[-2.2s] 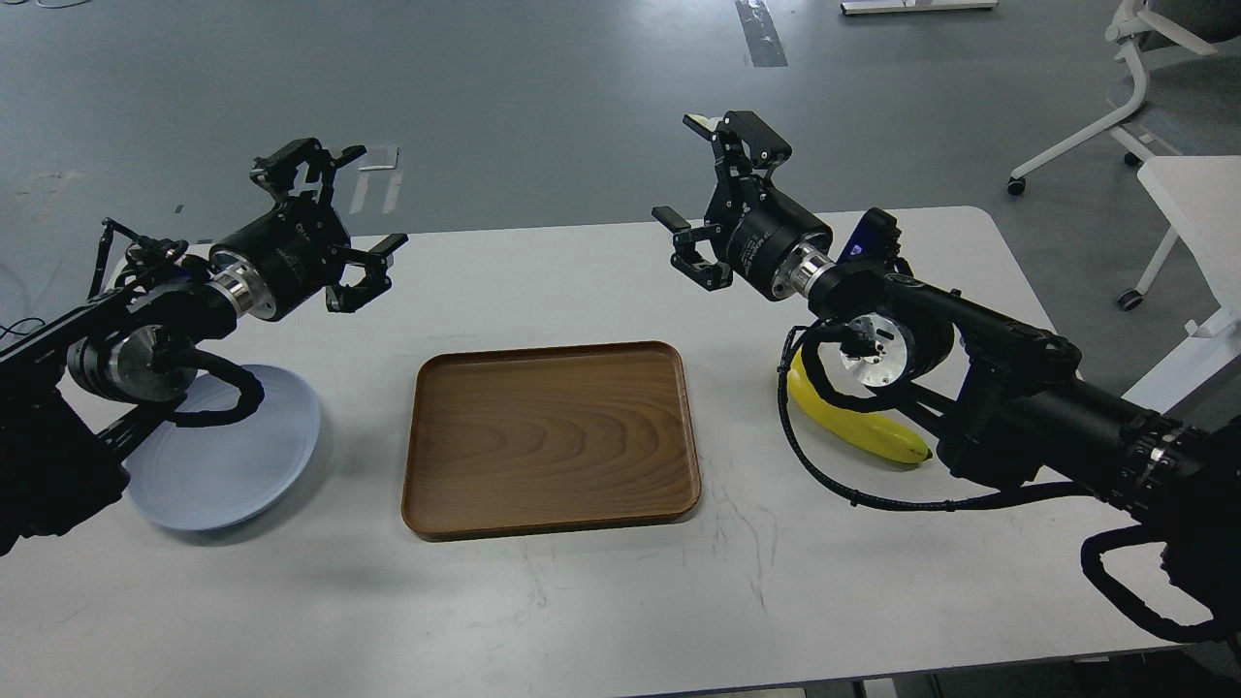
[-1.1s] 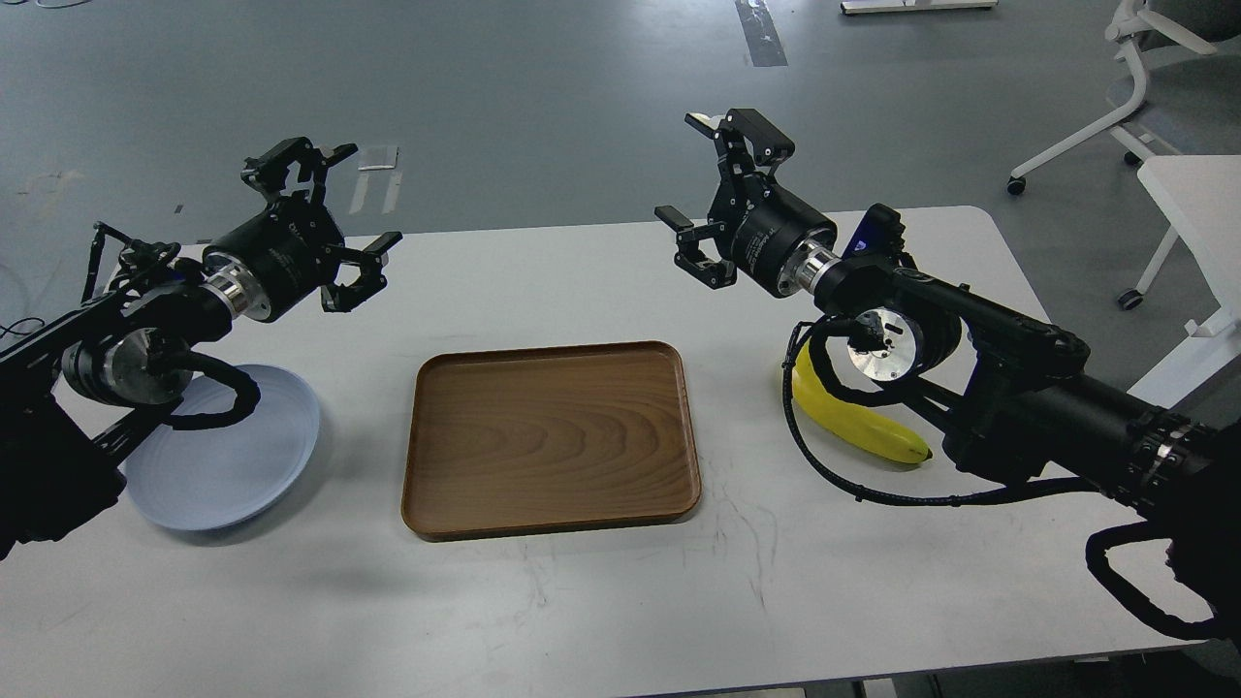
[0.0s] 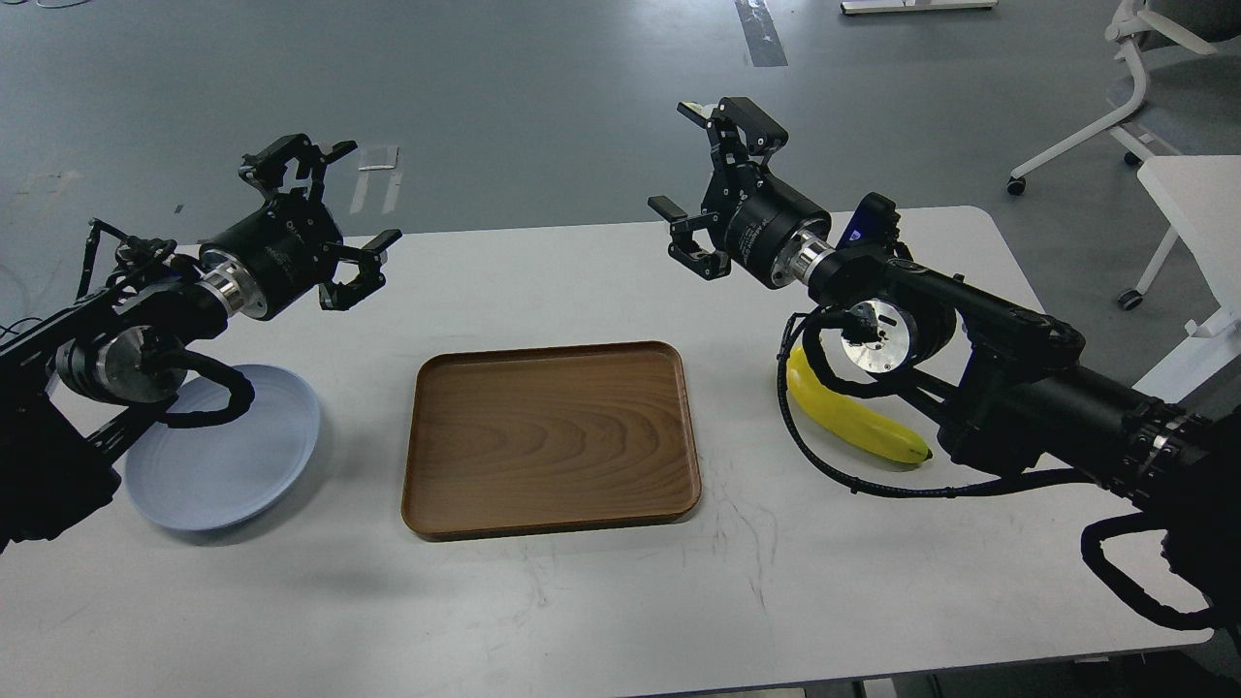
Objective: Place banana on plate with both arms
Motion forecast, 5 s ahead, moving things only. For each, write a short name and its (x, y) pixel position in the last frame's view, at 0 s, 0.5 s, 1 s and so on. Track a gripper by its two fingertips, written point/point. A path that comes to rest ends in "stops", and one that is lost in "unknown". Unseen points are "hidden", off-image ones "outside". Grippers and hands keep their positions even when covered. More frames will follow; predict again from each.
robot's left gripper: (344, 149)/(388, 229) (344, 152)/(388, 231) (334, 100)/(339, 171) (286, 159)/(236, 179) (167, 279)/(98, 288) (127, 353)/(47, 355) (169, 403)/(95, 406) (137, 428)/(59, 435) (172, 423)/(98, 431) (181, 433)/(108, 441) (182, 436)/(109, 444)
robot's right gripper: (689, 111)/(658, 198) (688, 103)/(657, 191) (690, 97)/(659, 185) (704, 75)/(669, 165) (677, 6)/(643, 107) outside/(625, 68) outside/(607, 52) outside/(619, 51) outside/(625, 53) outside/(626, 57) outside/(625, 63)

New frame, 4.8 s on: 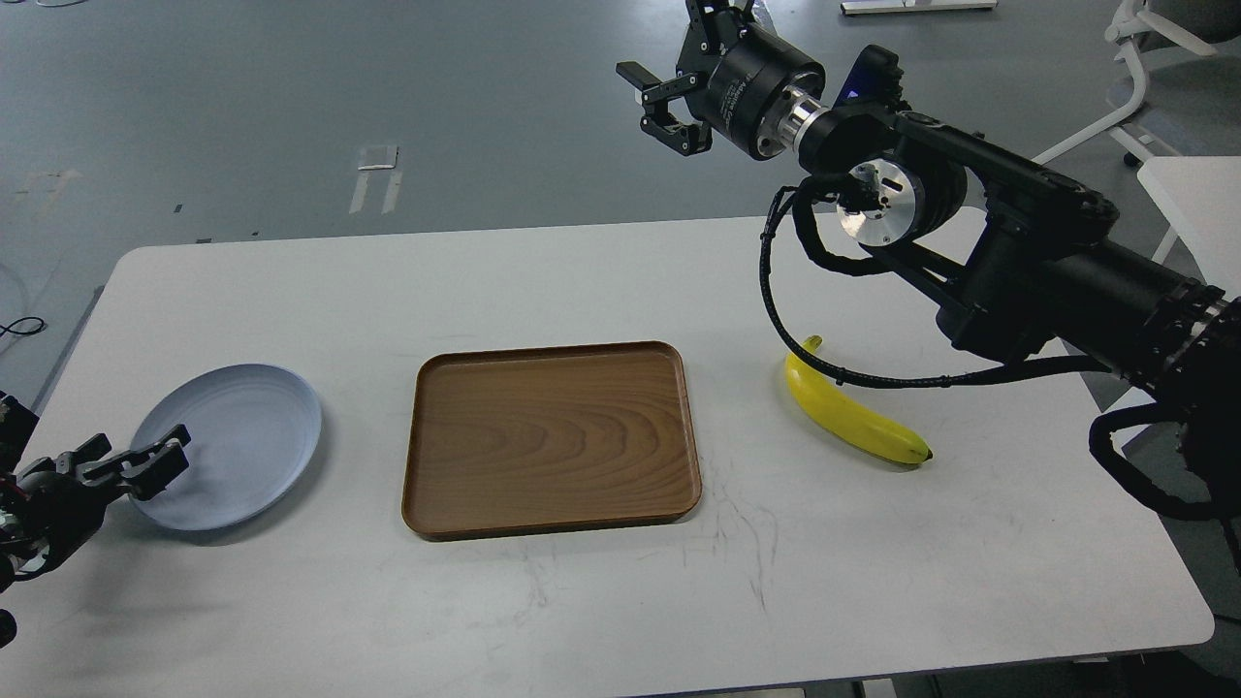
light blue plate: (223, 446) (223, 446) (227, 446) (225, 428) (274, 395) (353, 355) (481, 393) (527, 423) (538, 427) (547, 429) (554, 432)
robot's left gripper: (182, 434)/(109, 443) (174, 436)/(141, 440) (159, 461)/(159, 461) (142, 437)/(142, 437) (202, 361)/(202, 361) (286, 306)/(286, 306) (412, 340)/(412, 340) (478, 374)/(478, 374) (481, 374)/(481, 374) (505, 373)/(505, 373) (512, 376)/(485, 370)
robot's right gripper: outside/(628, 61) outside/(627, 63) outside/(627, 62) outside/(629, 63) outside/(630, 62) outside/(629, 63) outside/(623, 68) outside/(639, 70) outside/(643, 74) stops

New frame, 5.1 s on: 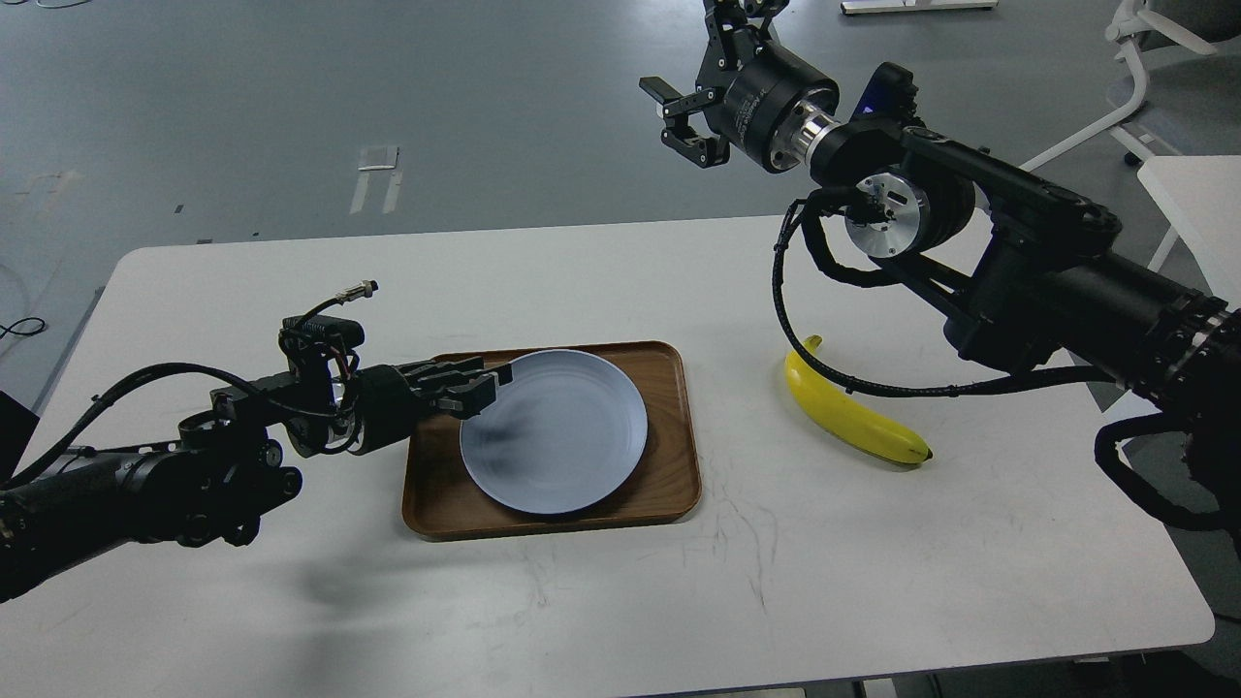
yellow banana: (849, 413) (849, 413) (849, 413) (849, 413) (849, 413) (849, 413) (849, 413) (849, 413) (848, 413) (838, 404) (785, 365)
robot's left gripper: (513, 376)/(482, 369) (475, 159)/(442, 197) (394, 39)/(428, 128) (382, 86)/(419, 173) (371, 85)/(409, 173) (360, 90)/(398, 177) (361, 95)/(397, 181) (366, 104)/(400, 189) stops
robot's right gripper: outside/(651, 78) outside/(654, 78) (704, 18)/(672, 116) (734, 12)/(711, 109) (814, 131)/(863, 150) (898, 164)/(943, 183) (870, 267)/(923, 264) (859, 342)/(915, 333) (810, 396)/(863, 380) (821, 410)/(821, 410) (788, 330)/(788, 330)

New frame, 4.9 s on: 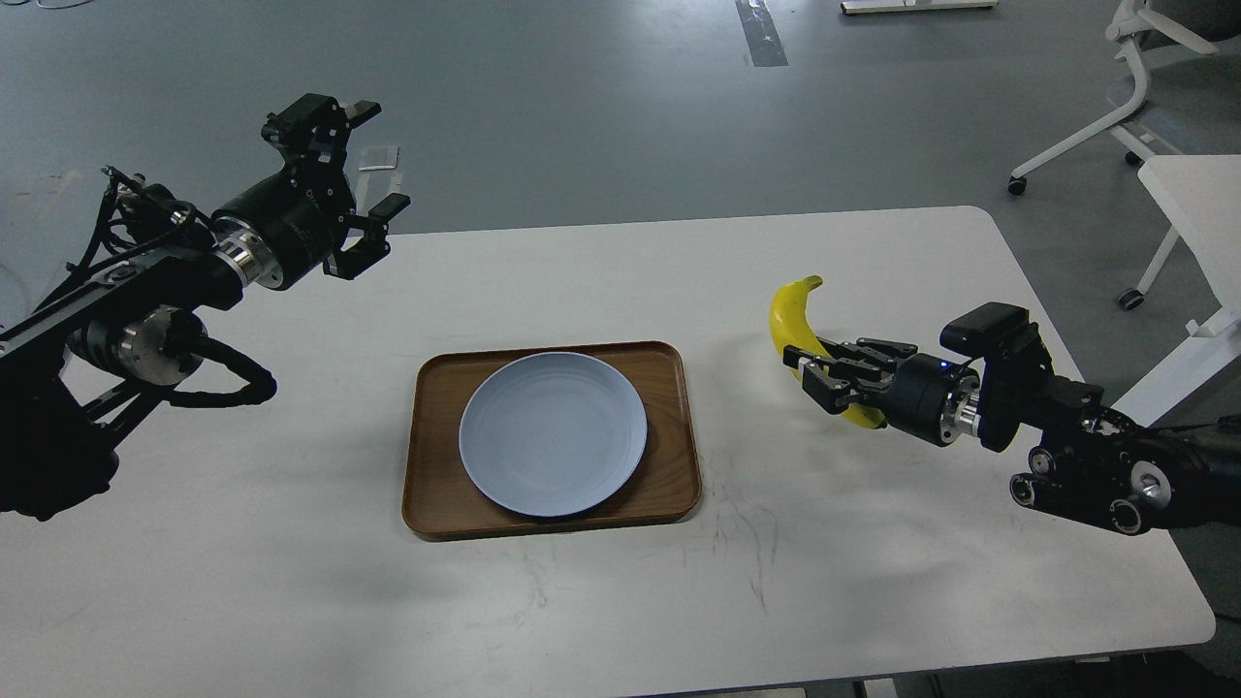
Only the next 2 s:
yellow banana: (818, 361) (615, 390) (582, 424) (560, 433) (538, 441)
robot's left gripper: (366, 107)/(397, 192) (366, 107)/(397, 192) (342, 92)/(375, 179) stops
robot's right gripper: (803, 355)/(803, 355) (610, 375)/(610, 375) (569, 426)/(569, 426) (518, 433)/(563, 400) (520, 412)/(574, 379)

